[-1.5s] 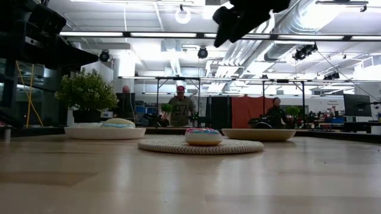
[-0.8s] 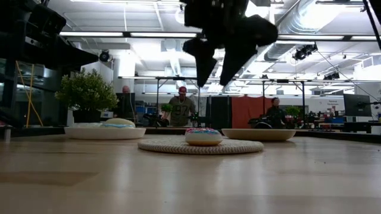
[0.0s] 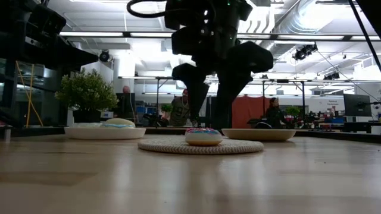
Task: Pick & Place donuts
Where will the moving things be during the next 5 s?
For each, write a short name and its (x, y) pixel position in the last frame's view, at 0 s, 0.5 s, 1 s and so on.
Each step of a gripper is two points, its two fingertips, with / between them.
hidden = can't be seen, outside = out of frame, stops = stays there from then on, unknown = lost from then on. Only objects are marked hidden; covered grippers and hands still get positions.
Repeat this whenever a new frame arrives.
pink frosted donut: (200, 134) (200, 134) (200, 134) (201, 134) (201, 134) (201, 134) (201, 134) (200, 134) (195, 128) (204, 96) (230, 83)
robot's right gripper: (219, 116)/(195, 116) (217, 135)/(195, 131) (215, 140)/(193, 134) (215, 139)/(193, 134) (214, 139)/(193, 134) (215, 139)/(193, 134) (215, 139)/(193, 134) (214, 139)/(195, 134) (206, 135)/(193, 132) (210, 96)/(199, 96) (237, 82)/(232, 86)

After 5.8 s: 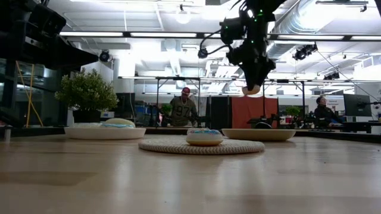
pink frosted donut: (251, 90) (248, 109) (248, 116) (248, 123) (248, 130) hidden hidden hidden hidden hidden hidden
robot's right gripper: (251, 90)/(256, 91) (249, 110)/(254, 110) (247, 118)/(253, 117) (247, 129)/(254, 129) (246, 131)/(253, 130) (244, 131)/(253, 130) (243, 126)/(252, 126) (238, 108)/(246, 111) (233, 79)/(234, 87) (246, 51)/(234, 64) (266, 71)/(241, 77)

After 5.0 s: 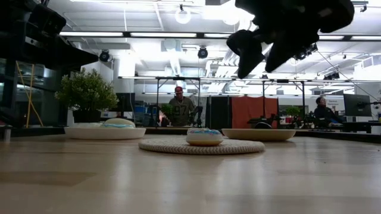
robot's right gripper: (266, 71)/(241, 77) (244, 106)/(224, 108) (224, 125)/(209, 123) (222, 130)/(207, 129) (217, 132)/(203, 129) (212, 137)/(200, 133) (210, 140)/(198, 137) (208, 139)/(197, 136) (208, 139)/(197, 136) (205, 144)/(195, 140) (205, 144)/(195, 140)

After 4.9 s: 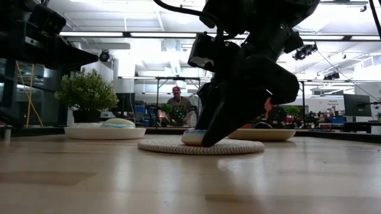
donut with blue drizzle: (199, 138) (205, 130) (219, 111) (233, 92) (254, 101) (267, 116) (266, 127) (266, 132) hidden hidden hidden
robot's right gripper: (205, 144)/(195, 140) (204, 143)/(195, 140) (200, 109)/(193, 111) (231, 87)/(226, 90) (263, 105)/(262, 107) (266, 115)/(271, 116) (261, 129)/(269, 129) (264, 134)/(272, 133) (262, 134)/(274, 132) (257, 118)/(269, 118) (239, 93)/(240, 100)

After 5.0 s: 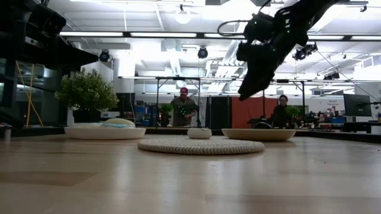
white frosted donut: (199, 133) (199, 133) (199, 133) (199, 133) (200, 133) (200, 133) (201, 133) (201, 133) (200, 133) (198, 129) (214, 115)
robot's right gripper: (239, 93)/(240, 100) (225, 105)/(220, 109) (213, 125)/(208, 125) (208, 128)/(204, 128) (206, 126)/(203, 126) (196, 130)/(195, 130) (201, 135)/(199, 135) (201, 136)/(199, 135) (200, 135)/(199, 134) (197, 133)/(196, 132) (209, 113)/(209, 114)

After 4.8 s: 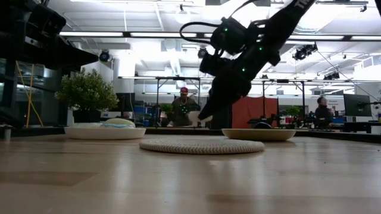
white frosted donut: (201, 117) (235, 112) (262, 120) (271, 123) (266, 130) hidden hidden hidden hidden hidden hidden
robot's right gripper: (198, 118)/(198, 119) (233, 114)/(232, 116) (264, 122)/(267, 124) (267, 124)/(273, 125) (261, 132)/(267, 133) (261, 136)/(267, 137) (259, 130)/(268, 131) (264, 126)/(272, 127) (256, 110)/(264, 116) (262, 70)/(258, 84) (275, 43)/(266, 58)

